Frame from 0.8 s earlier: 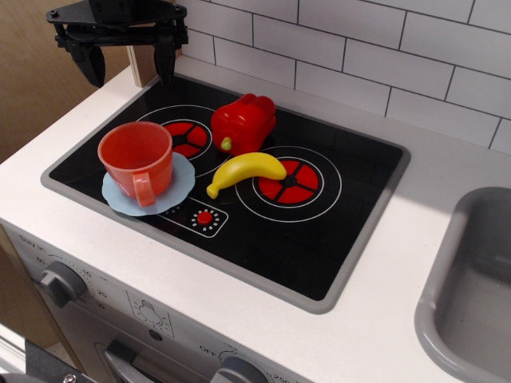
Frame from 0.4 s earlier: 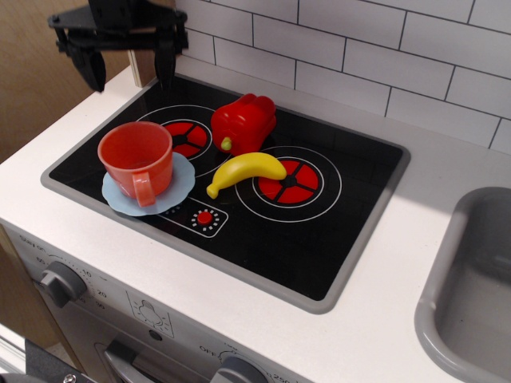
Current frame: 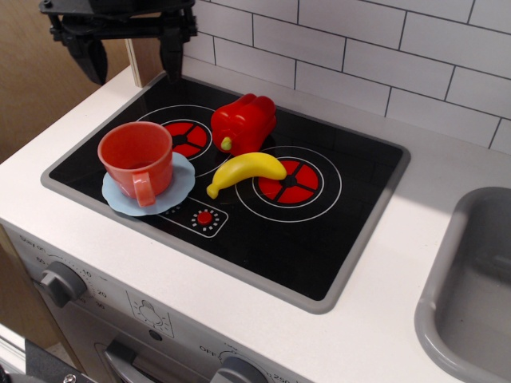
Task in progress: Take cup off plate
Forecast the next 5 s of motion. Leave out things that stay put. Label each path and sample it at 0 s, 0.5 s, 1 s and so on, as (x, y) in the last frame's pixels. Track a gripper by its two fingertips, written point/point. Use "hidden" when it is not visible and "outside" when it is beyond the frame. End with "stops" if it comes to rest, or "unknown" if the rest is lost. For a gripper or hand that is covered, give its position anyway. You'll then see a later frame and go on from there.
red plastic cup: (137, 161) (137, 161) (137, 161) (137, 161) (137, 160) (138, 149) (181, 135) (258, 161) (307, 185) (321, 191) (321, 190)
black robot gripper: (101, 84)/(174, 83) (96, 116)/(176, 113) (103, 160)/(182, 158) (110, 204)/(187, 202) (124, 212)/(176, 210) (135, 201)/(163, 198) (170, 185)/(199, 182) (235, 212)/(264, 213) (273, 243)/(299, 247) (271, 239)/(321, 250) (255, 198)/(337, 212)

